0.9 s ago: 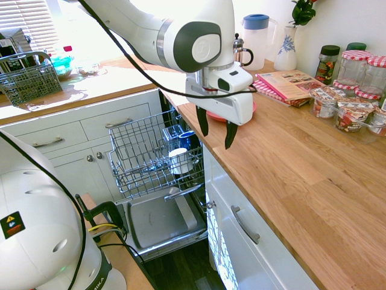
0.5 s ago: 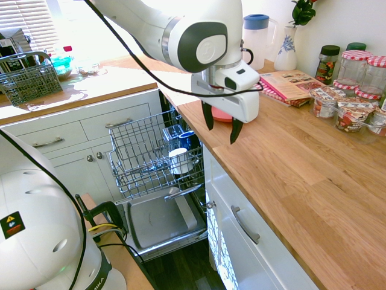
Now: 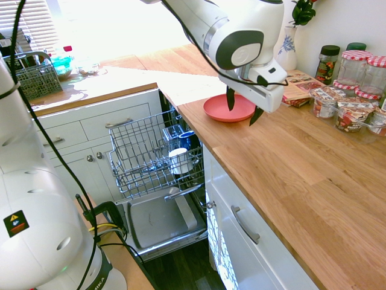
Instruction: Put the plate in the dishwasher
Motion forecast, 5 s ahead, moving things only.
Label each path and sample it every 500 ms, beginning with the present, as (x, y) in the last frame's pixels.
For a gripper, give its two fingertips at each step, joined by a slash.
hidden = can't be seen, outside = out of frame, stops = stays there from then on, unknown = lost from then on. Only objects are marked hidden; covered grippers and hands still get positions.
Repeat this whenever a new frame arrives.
pink plate: (230, 108) (230, 108) (230, 108) (226, 107) (222, 105) (196, 85) (135, 90) (145, 115) (146, 122) (145, 133) (143, 145)
robot gripper: (230, 111)/(250, 126) (234, 109)/(252, 125) (236, 111)/(248, 122) (238, 114)/(243, 119) (238, 110)/(241, 114) (215, 78)/(217, 81) (144, 76)/(146, 76) (144, 95)/(150, 97) (138, 104)/(144, 103) (135, 115)/(141, 114) (134, 127)/(140, 125)

